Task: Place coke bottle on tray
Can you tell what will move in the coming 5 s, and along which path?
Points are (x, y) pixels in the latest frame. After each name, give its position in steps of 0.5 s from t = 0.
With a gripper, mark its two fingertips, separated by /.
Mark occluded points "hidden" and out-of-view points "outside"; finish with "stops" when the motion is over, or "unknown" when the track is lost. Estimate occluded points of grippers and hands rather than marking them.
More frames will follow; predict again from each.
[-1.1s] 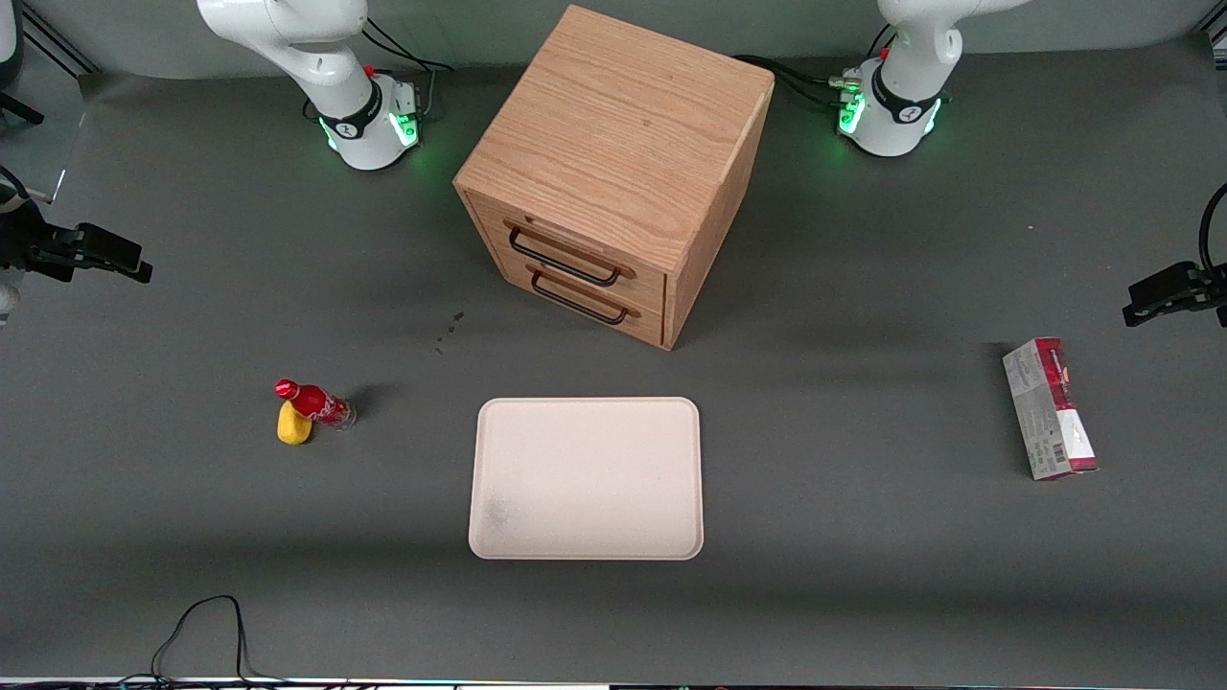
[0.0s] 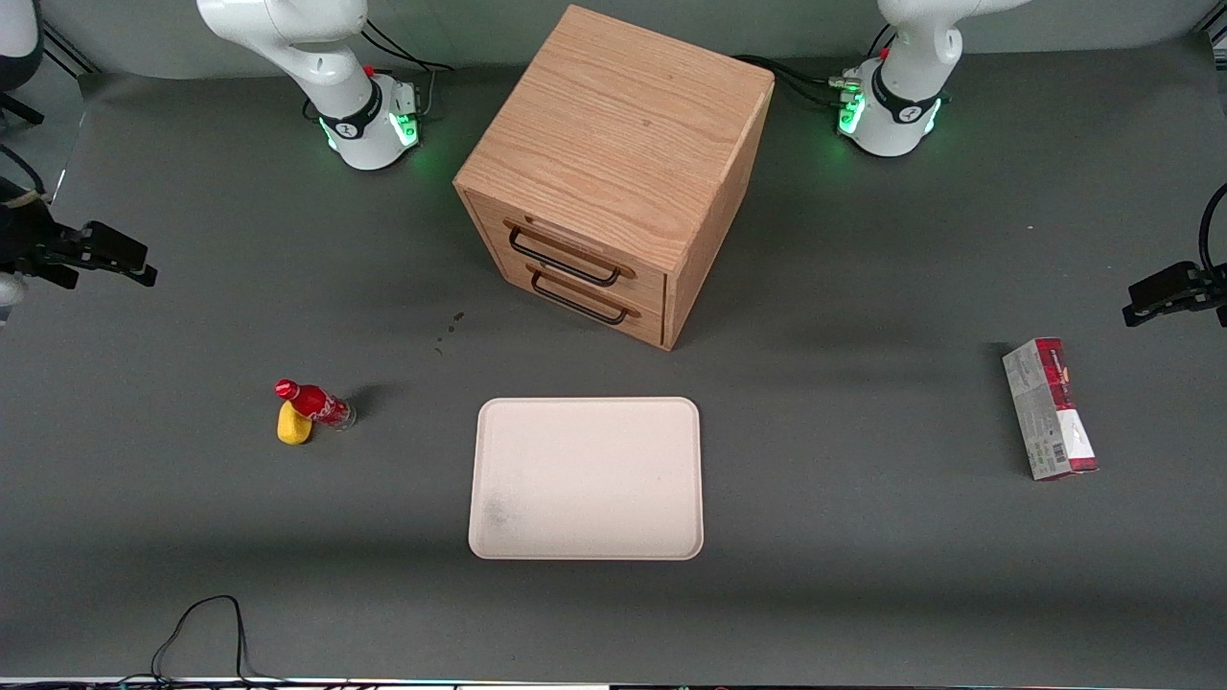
red coke bottle: (318, 404) (318, 404) (318, 404) (318, 404) (318, 404) (318, 404) (299, 399) (276, 393) (220, 362) (169, 328) (276, 416)
gripper: (79, 282)/(151, 280) (127, 307)/(197, 300) (190, 367)/(254, 360) (249, 389)/(306, 383) (260, 394)/(315, 387) (264, 396)/(317, 390) (285, 396)/(304, 394) (272, 392)/(291, 389) (169, 352)/(192, 348) (105, 311)/(133, 306) (227, 407)/(252, 399)

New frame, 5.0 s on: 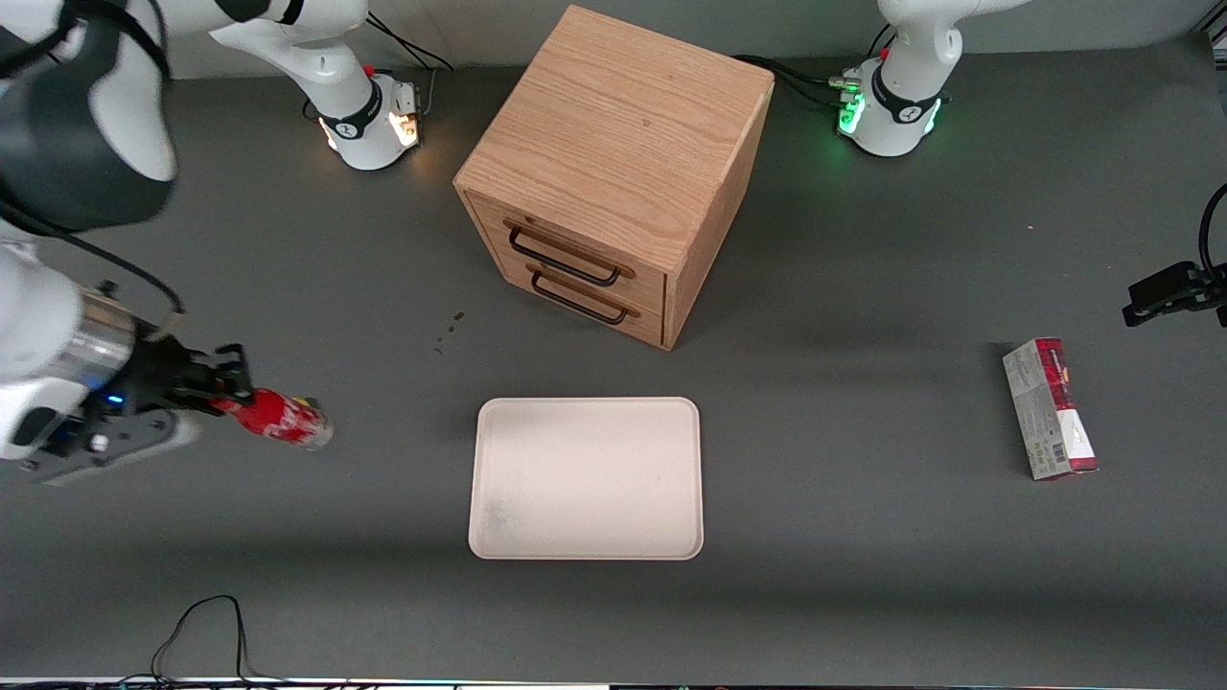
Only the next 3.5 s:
red coke bottle: (276, 416) (412, 420) (449, 445) (479, 478) (491, 491) stops
gripper: (227, 407)/(252, 399) (372, 406)/(397, 397) (414, 429)/(438, 420) (454, 475)/(475, 467) (463, 487)/(483, 479) (454, 495)/(492, 481) (400, 467)/(467, 444) (258, 370)/(339, 354)

